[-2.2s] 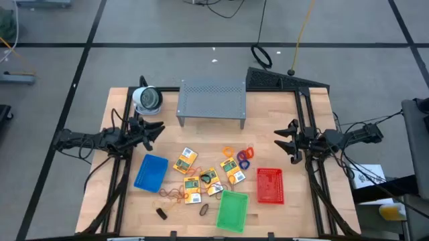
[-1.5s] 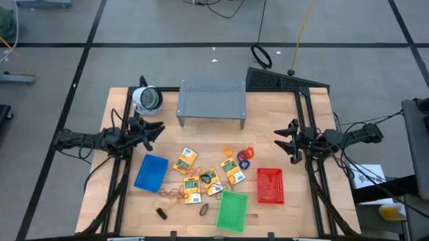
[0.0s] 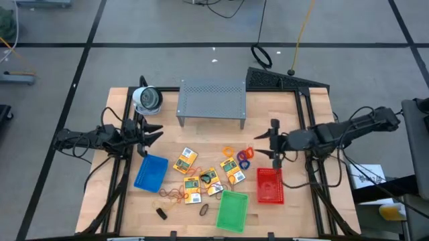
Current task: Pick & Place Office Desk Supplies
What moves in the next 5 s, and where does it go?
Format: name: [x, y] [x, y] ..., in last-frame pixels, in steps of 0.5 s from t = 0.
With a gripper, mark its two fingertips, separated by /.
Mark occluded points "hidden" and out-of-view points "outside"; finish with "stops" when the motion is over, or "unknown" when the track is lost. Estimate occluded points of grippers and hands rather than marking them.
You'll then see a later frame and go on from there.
red coiled hair tie: [250, 153] [250, 153] hidden hidden hidden hidden hidden hidden [253, 152] [263, 168] [271, 182]
robot's right gripper: [254, 150]/[254, 140] [255, 159]/[253, 150] [248, 158]/[248, 149] [250, 157]/[251, 149] [248, 160]/[249, 153] [248, 161]/[249, 153] [248, 155]/[248, 153] [247, 153]/[247, 152] [251, 154]/[251, 153] [266, 177]/[266, 177] [272, 184]/[272, 184]

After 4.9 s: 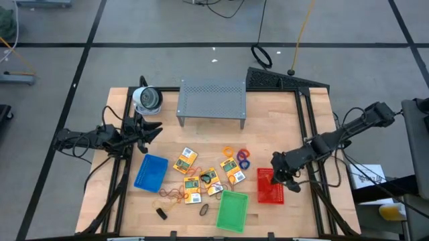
red coiled hair tie: [271, 181] [269, 187] [268, 191] [267, 195] stops
robot's right gripper: [271, 184]/[271, 184] [270, 187]/[269, 184] [265, 187]/[263, 183] [253, 170]/[251, 165] [241, 167]/[239, 162] [230, 148]/[229, 143] [229, 146]/[228, 141] [229, 151]/[229, 146] [229, 147]/[229, 142] [228, 150]/[228, 145] [228, 151]/[228, 146]

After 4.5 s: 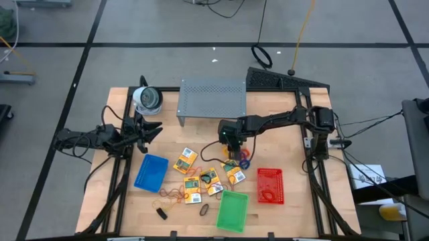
orange coiled hair tie: [228, 152] [228, 152] [228, 152] [229, 152] hidden [259, 157] [269, 174] [271, 180] stops
robot's left gripper: [162, 123]/[162, 128] [162, 124]/[162, 129] [162, 124]/[162, 129] [162, 123]/[162, 129] [162, 124]/[162, 129] [162, 124]/[162, 129] [162, 124]/[162, 129] [162, 124]/[162, 129] [162, 124]/[162, 129] [163, 127]/[162, 133] [164, 134]/[162, 140]
robot's right gripper: [228, 150]/[228, 145] [228, 151]/[228, 146] [231, 152]/[231, 150] [226, 148]/[226, 148] [233, 150]/[233, 150] [263, 158]/[263, 158] [276, 168]/[276, 168] [273, 180]/[274, 179] [270, 183]/[271, 179] [260, 181]/[258, 176] [248, 161]/[247, 155]

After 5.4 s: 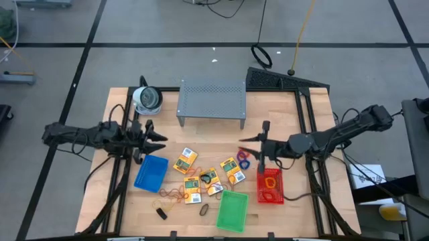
robot's left gripper: [169, 140]/[167, 146] [188, 146]/[188, 153] [195, 159]/[195, 166] [204, 167]/[205, 173] [207, 174]/[206, 181] [204, 169]/[204, 176] [204, 171]/[203, 178] [206, 172]/[206, 179] [207, 173]/[207, 180] [207, 174]/[208, 181] [207, 177]/[207, 178]
robot's right gripper: [238, 145]/[239, 139] [246, 125]/[249, 120] [255, 125]/[259, 121] [261, 154]/[260, 149] [260, 153]/[259, 148] [267, 161]/[265, 156] stops

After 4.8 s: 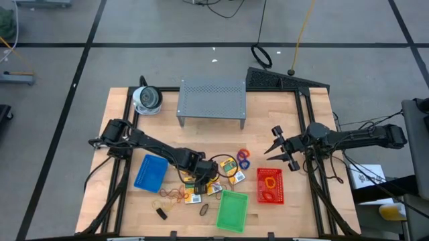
black coiled hair tie: [206, 179] [207, 178] [204, 171] [196, 159] [185, 158] [172, 161] [159, 164] [157, 165] [159, 167] [159, 168] hidden
robot's left gripper: [207, 175]/[207, 180] [207, 179]/[207, 180] [210, 168]/[210, 168] [195, 154]/[195, 154] [184, 151]/[184, 151] [169, 156]/[170, 156] [159, 164]/[159, 164] [157, 164]/[158, 166] [157, 162]/[159, 167] [165, 165]/[166, 171] [176, 164]/[177, 172]
robot's right gripper: [267, 158]/[265, 153] [267, 158]/[265, 153] [267, 158]/[265, 153] [263, 142]/[263, 137] [264, 138]/[264, 133] stops

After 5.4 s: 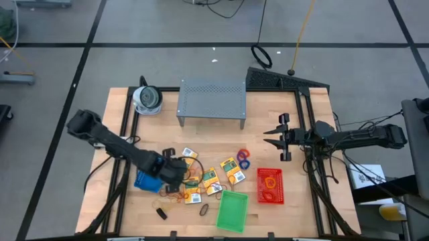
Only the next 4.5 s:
robot's left gripper: [181, 168]/[181, 176] [180, 166]/[181, 173] [178, 163]/[179, 170] [178, 161]/[179, 167] [179, 164]/[179, 164] [193, 165]/[193, 165] [202, 164]/[202, 164] [204, 153]/[204, 154] [202, 162]/[203, 164] [203, 166]/[203, 166]

